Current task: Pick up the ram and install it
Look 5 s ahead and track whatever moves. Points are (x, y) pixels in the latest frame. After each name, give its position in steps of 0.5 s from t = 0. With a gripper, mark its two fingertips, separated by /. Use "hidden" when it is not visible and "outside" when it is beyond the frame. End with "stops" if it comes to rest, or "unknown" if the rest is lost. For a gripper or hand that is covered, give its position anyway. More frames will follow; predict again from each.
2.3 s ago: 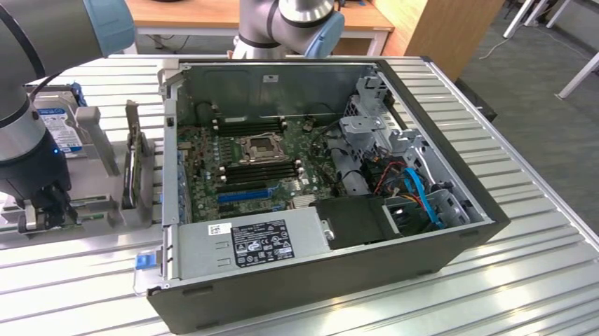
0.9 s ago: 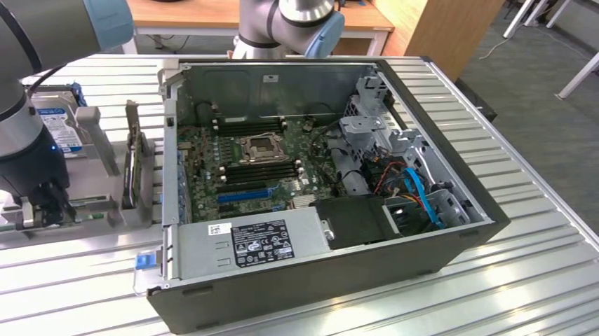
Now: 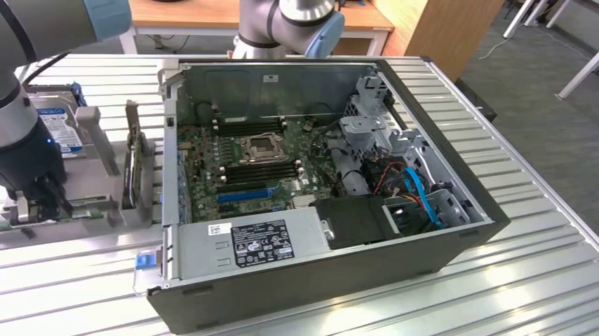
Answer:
green RAM stick: (49, 219) (46, 216) (43, 212) (40, 208) (36, 202) (31, 196) (26, 190) (22, 184) (18, 179) (14, 174) (10, 169)
robot gripper: (49, 217)/(50, 214) (46, 213)/(47, 210) (43, 209)/(44, 205) (40, 204)/(41, 201) (36, 199)/(37, 195) (31, 193)/(32, 189) (26, 187)/(27, 183) (22, 181)/(22, 177) (18, 176)/(18, 172) (14, 170)/(15, 166) (10, 165)/(11, 161)

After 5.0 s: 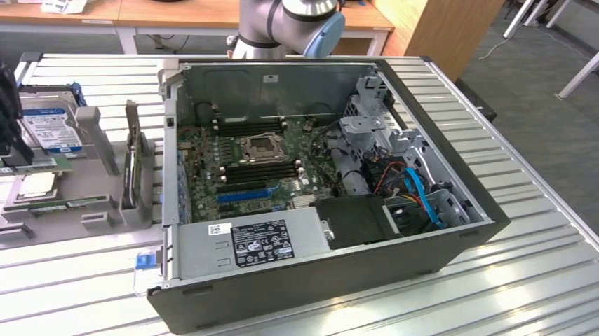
green RAM stick: (10, 169) (6, 161) (3, 154) (1, 149) (0, 144) (0, 139) (0, 133) (0, 133) (0, 133) stops
robot gripper: (10, 165)/(11, 161) (6, 158)/(7, 154) (3, 152)/(4, 148) (1, 146)/(2, 142) (0, 140)/(1, 137) (0, 135)/(1, 131) (0, 130)/(1, 126) (0, 130)/(1, 126) (0, 130)/(1, 126) stops

